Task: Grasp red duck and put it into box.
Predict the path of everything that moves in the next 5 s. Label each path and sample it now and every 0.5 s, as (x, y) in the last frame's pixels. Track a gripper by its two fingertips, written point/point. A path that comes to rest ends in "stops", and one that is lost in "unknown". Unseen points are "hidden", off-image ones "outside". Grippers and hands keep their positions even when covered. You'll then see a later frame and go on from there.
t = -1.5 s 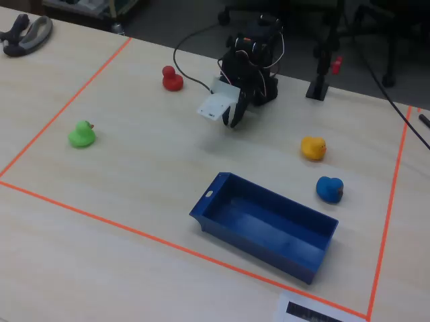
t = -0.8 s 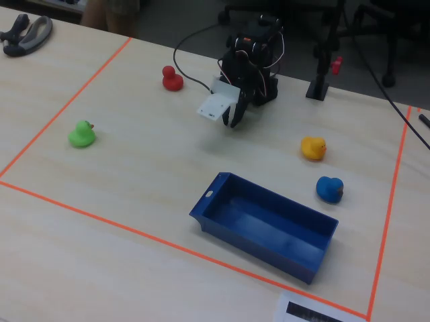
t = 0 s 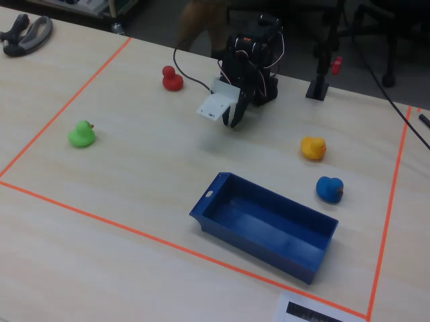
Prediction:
gripper: (228, 127)/(230, 128) (230, 127)/(231, 128) (230, 127)/(231, 128) (212, 117)/(214, 118) (163, 66)/(165, 71) (154, 30)/(154, 43) (141, 32)/(138, 48) (135, 51)/(132, 69) (142, 54)/(138, 72) (164, 64)/(160, 81) (174, 63)/(170, 81)

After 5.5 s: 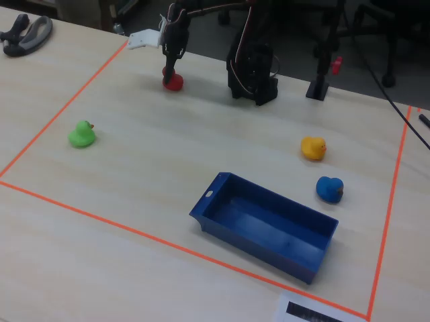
red rubber duck: (173, 79) (173, 79) (172, 79) (172, 80) (171, 79) (167, 74) (160, 71) (200, 112) (240, 153) (274, 195) (275, 220)
gripper: (169, 68)/(165, 85) (165, 71)/(161, 88) (167, 77)/(163, 94) (171, 79)/(168, 97) (173, 79)/(172, 86) (167, 74)/(166, 78) (153, 70)/(153, 73) (192, 115)/(195, 116) (234, 161)/(238, 162) (268, 201)/(273, 203) (257, 206)/(278, 216)

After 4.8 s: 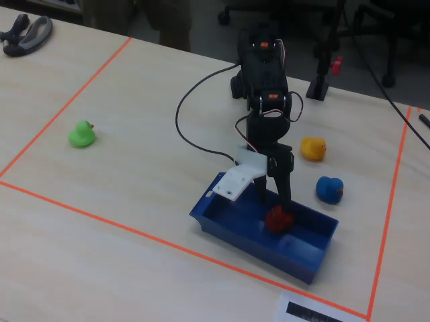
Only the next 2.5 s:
red rubber duck: (279, 220) (269, 221) stops
gripper: (267, 209)/(282, 215) (220, 178)/(227, 182) (216, 122)/(216, 122) (226, 130)/(226, 130) (229, 128)/(229, 128) (228, 127)/(228, 127)

